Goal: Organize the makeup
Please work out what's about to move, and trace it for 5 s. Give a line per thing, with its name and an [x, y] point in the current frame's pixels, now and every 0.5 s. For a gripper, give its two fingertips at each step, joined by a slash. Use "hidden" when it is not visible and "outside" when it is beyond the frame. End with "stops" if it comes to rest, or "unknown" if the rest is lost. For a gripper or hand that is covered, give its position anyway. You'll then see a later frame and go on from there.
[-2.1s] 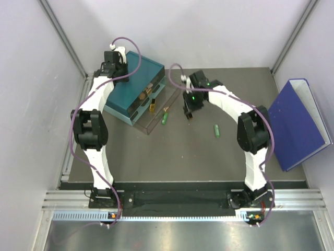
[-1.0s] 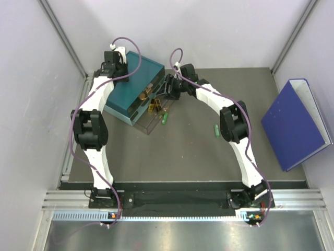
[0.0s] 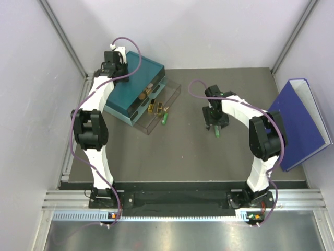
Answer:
light green tube: [217, 131] [214, 128] [205, 118] [180, 99] [158, 101] [157, 107] [157, 107] [155, 106] stops
bright green tube: [164, 119] [164, 119] [164, 119] [164, 119] [164, 119] [164, 119] [164, 119] [164, 119] [164, 118] [172, 122] [180, 131]
robot's right gripper: [210, 129]/[221, 127] [216, 133]/[220, 132] [208, 121]/[208, 120] [178, 101]/[179, 101] [157, 100]/[161, 101] [160, 103]/[170, 104] [170, 114]/[182, 113] [163, 119]/[175, 119] [159, 117]/[172, 116] [170, 116]/[174, 115] [175, 123]/[188, 118]

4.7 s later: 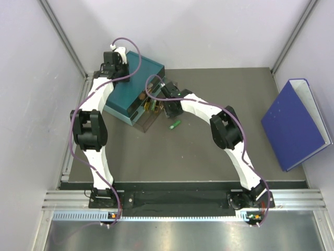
teal drawer organizer box: [135, 88] [135, 88] [135, 88] [135, 88] [135, 88] [135, 88] [135, 88] [141, 94] [149, 99] stops
clear drawer with gold knob: [154, 104] [154, 104] [154, 104] [154, 104] [154, 104] [154, 104] [154, 104] [165, 110] [175, 115] stops
black and gold lipstick: [157, 107] [157, 107] [157, 107] [157, 107] [157, 107] [157, 107] [157, 107] [168, 111] [179, 117] [180, 118] hidden
black and gold lipstick: [148, 104] [148, 104] [148, 104] [148, 104] [148, 104] [148, 104] [148, 104] [158, 109] [168, 114] [169, 115] hidden
light green tube: [153, 105] [153, 105] [153, 105] [153, 105] [153, 105] [153, 105] [153, 105] [163, 110] [175, 115] [177, 116] hidden
bright green tube: [175, 124] [183, 134] [193, 147] [202, 162] [211, 179] [212, 186] stops
robot's left gripper: [127, 78]/[131, 78] [127, 78]/[131, 79] [127, 79]/[131, 79] [127, 79]/[131, 79] [127, 79]/[131, 79] [127, 79]/[131, 79] [131, 82]/[142, 83] [158, 93]/[168, 100] [159, 97]/[173, 103] [163, 78]/[179, 87] [189, 125]/[198, 139]
robot's right gripper: [170, 117]/[176, 116] [183, 125]/[197, 120] [196, 135]/[197, 135] [205, 156]/[205, 156] [214, 172]/[214, 172] [210, 162]/[210, 162] [200, 113]/[201, 113] [209, 91]/[213, 92] [208, 94]/[212, 95] [213, 89]/[218, 90] [215, 89]/[220, 91]

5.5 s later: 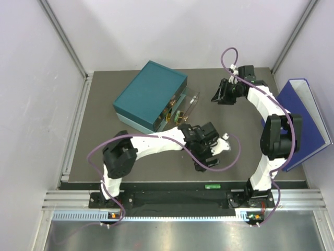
bright green tube: [212, 187] [212, 187] [212, 187] [212, 187] [212, 187] [212, 187] [212, 187] [206, 184] hidden hidden [170, 126]
robot's left gripper: [201, 156]/[204, 171] [208, 171]/[210, 184] [212, 180]/[213, 190] [212, 183]/[213, 190] [213, 185]/[214, 190] [215, 182]/[216, 188] [214, 183]/[215, 186] [210, 184]/[211, 185] [199, 138]/[200, 140] [173, 112]/[174, 113] [168, 113]/[179, 121]
robot's right gripper: [213, 101]/[218, 103] [213, 105]/[218, 107] [215, 107]/[220, 110] [220, 105]/[225, 108] [220, 106]/[225, 109] [220, 106]/[225, 109] [219, 106]/[225, 110] [220, 106]/[225, 109] [220, 104]/[225, 107] [215, 103]/[221, 106] [204, 106]/[210, 109]

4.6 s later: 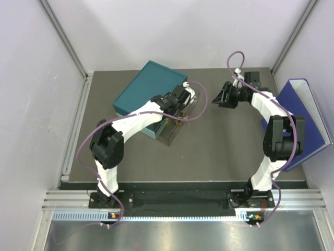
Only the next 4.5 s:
clear drawer with gold knob: [176, 116] [176, 116] [176, 116] [176, 116] [176, 116] [171, 113] [166, 110] [163, 108] stops
robot's left gripper: [171, 112]/[172, 114] [169, 113]/[180, 122] [174, 101]/[184, 109] [152, 85]/[152, 85] [143, 92]/[143, 92] [143, 92]/[143, 92] [142, 92]/[142, 92] [129, 64]/[148, 65] [122, 63]/[142, 62] unknown
robot's right gripper: [213, 103]/[218, 105] [203, 107]/[209, 109] [198, 107]/[204, 109] [193, 108]/[198, 110] [194, 108]/[194, 108] [187, 107]/[187, 107] [174, 105]/[174, 105] [190, 88]/[191, 88] [212, 84]/[228, 83] unknown

